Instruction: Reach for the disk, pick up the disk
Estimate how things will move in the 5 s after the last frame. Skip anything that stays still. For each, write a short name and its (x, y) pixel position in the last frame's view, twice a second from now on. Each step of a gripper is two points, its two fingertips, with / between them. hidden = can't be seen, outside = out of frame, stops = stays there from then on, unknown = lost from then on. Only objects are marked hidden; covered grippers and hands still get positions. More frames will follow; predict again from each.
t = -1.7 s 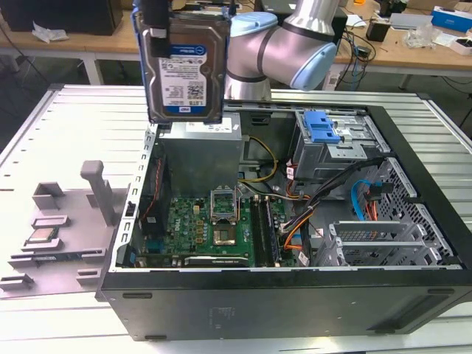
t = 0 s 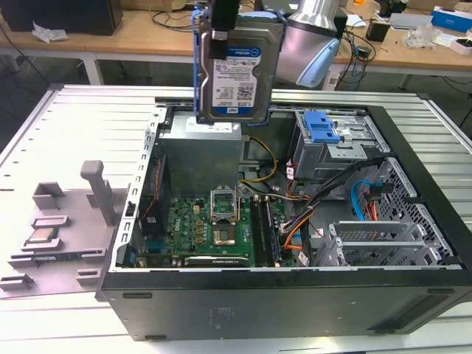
hard disk in blue caddy: (236, 69) (252, 69) (266, 70) (279, 70) (288, 71) (289, 74) (291, 78) (292, 83) (293, 85) (294, 88) (295, 92)
black two-finger gripper: (218, 57)/(218, 49) (236, 57)/(236, 50) (252, 58)/(252, 50) (265, 58)/(264, 51) (273, 59)/(271, 52) (274, 62)/(273, 55) (276, 66)/(274, 59) (277, 72)/(276, 63) (278, 74)/(277, 66) (279, 77)/(278, 69) (280, 81)/(279, 73)

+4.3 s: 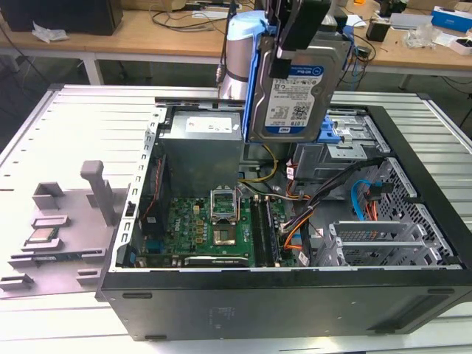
hard disk in blue caddy: (294, 87) (295, 90) (296, 94) (298, 100) (301, 105) (303, 111) (305, 116) (307, 122) (310, 129) (313, 136) (315, 143)
black two-finger gripper: (279, 76)/(277, 68) (280, 80)/(278, 72) (281, 84)/(279, 75) (283, 89)/(281, 80) (285, 95)/(283, 86) (287, 101)/(285, 92) (289, 107)/(287, 98) (291, 114)/(288, 104) (293, 121)/(290, 111) (295, 128)/(292, 118) (298, 136)/(295, 125)

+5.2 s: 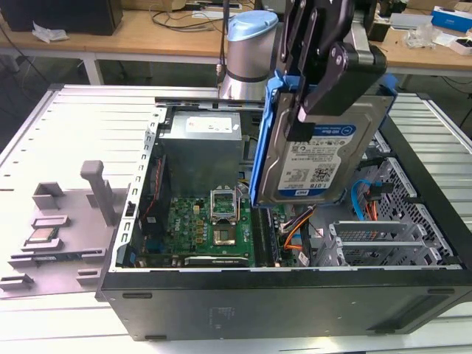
hard disk in blue caddy: (316, 146) (320, 154) (322, 162) (325, 168) (328, 177) (336, 180) (345, 180) (355, 179) (372, 179) (395, 180) (417, 180)
black two-finger gripper: (299, 139)/(296, 128) (302, 148)/(298, 136) (304, 156)/(301, 143) (307, 164)/(303, 151) (310, 174)/(306, 161) (318, 178)/(313, 164) (330, 178)/(324, 164) (342, 178)/(336, 164) (363, 178)/(356, 164) (391, 178)/(382, 164) (419, 178)/(408, 164)

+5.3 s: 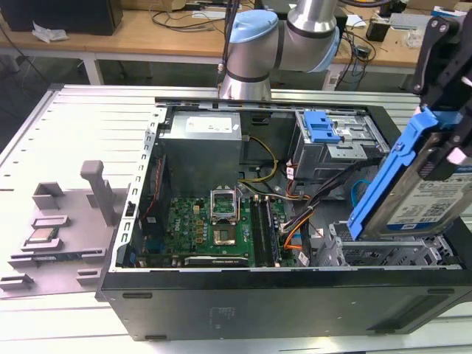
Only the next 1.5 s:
hard disk in blue caddy: (430, 180) (443, 179) (444, 178) (436, 178)
black two-finger gripper: (436, 178)/(423, 164) (451, 177)/(438, 164) (451, 177)/(438, 163) (441, 176)/(428, 163)

